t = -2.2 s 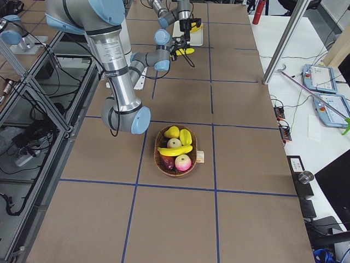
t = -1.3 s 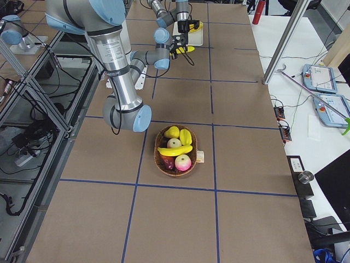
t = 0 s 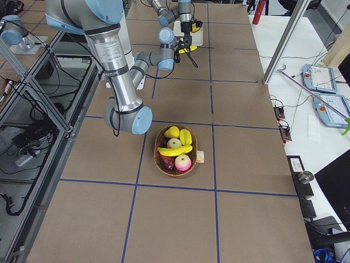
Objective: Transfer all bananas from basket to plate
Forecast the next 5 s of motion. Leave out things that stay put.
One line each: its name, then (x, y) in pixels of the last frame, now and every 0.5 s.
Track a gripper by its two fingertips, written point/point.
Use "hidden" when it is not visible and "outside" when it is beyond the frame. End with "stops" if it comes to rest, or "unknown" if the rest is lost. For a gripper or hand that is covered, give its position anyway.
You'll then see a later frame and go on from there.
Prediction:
yellow banana: (187, 49) (187, 42) (186, 35) (188, 30) (189, 29) (190, 30) stops
robot's left gripper: (189, 52)/(190, 52) (194, 42)/(196, 43) (194, 34)/(196, 36) (196, 26)/(198, 28) (196, 26)/(198, 28) (197, 29)/(199, 30) (197, 27)/(201, 30) (197, 23)/(203, 26) stops
robot's right gripper: (178, 46)/(179, 59) (182, 54)/(182, 68) (185, 72)/(186, 86) (187, 91)/(189, 105) (185, 102)/(188, 116) (185, 104)/(188, 118) (185, 103)/(188, 118) (181, 115)/(185, 129) (169, 134)/(174, 149) (166, 144)/(171, 159) (165, 148)/(169, 161)

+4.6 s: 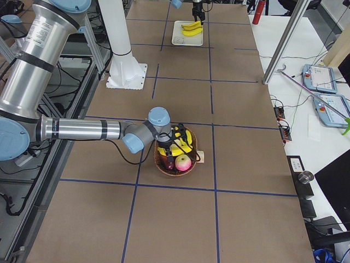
yellow banana: (176, 151) (176, 151) (175, 151) (175, 150) (174, 150) (180, 145) (187, 135) (194, 121) (198, 97) (198, 78) (196, 67)
robot's left gripper: (197, 22)/(203, 25) (197, 22)/(203, 25) (197, 22)/(203, 25) (197, 22)/(203, 25) (197, 22)/(202, 25) (196, 22)/(202, 25) (198, 23)/(203, 25) (199, 29)/(206, 30) (201, 34)/(208, 34) (197, 39)/(203, 38) (197, 45)/(204, 43)
robot's right gripper: (166, 145)/(171, 159) (165, 148)/(169, 162) (165, 150)/(169, 161) (166, 151)/(169, 158) (167, 150)/(169, 157) (172, 146)/(174, 153) (179, 138)/(181, 145) (187, 122)/(189, 128) (192, 98)/(194, 104) (191, 75)/(191, 81) (187, 62)/(188, 67)

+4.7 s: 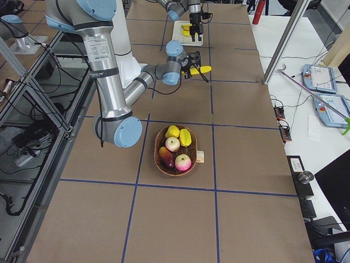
yellow banana: (197, 71) (195, 63) (192, 56) (191, 52) (191, 52) (191, 52) (192, 51) (192, 45) (192, 37) (192, 30) (191, 31)
robot's left gripper: (195, 43)/(201, 42) (197, 46)/(206, 43) (196, 48)/(205, 46) (193, 51)/(202, 49) (196, 52)/(201, 51) (197, 53)/(200, 52) (197, 53)/(200, 52) (197, 52)/(200, 52) (197, 46)/(199, 47) (198, 31)/(200, 32) (199, 29)/(201, 31)
robot's right gripper: (189, 68)/(190, 73) (186, 58)/(186, 64) (182, 54)/(183, 59) (182, 52)/(182, 58) (182, 51)/(182, 57) (182, 51)/(182, 57) (183, 50)/(184, 60) (184, 50)/(184, 63) (187, 62)/(187, 74) (186, 77)/(188, 88) (186, 92)/(191, 104)

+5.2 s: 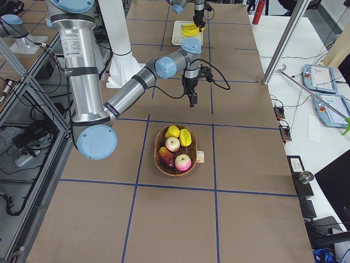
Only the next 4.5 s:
robot's left gripper: (199, 30)/(201, 32) (196, 29)/(199, 31) (194, 24)/(199, 27) (197, 10)/(198, 14) outside/(193, 3) outside/(191, 0) outside stops
robot's right gripper: (186, 97)/(192, 108) (186, 100)/(192, 112) (186, 105)/(192, 117) (183, 123)/(192, 137) (178, 146)/(186, 163) (170, 164)/(175, 183) (175, 167)/(178, 187) stops

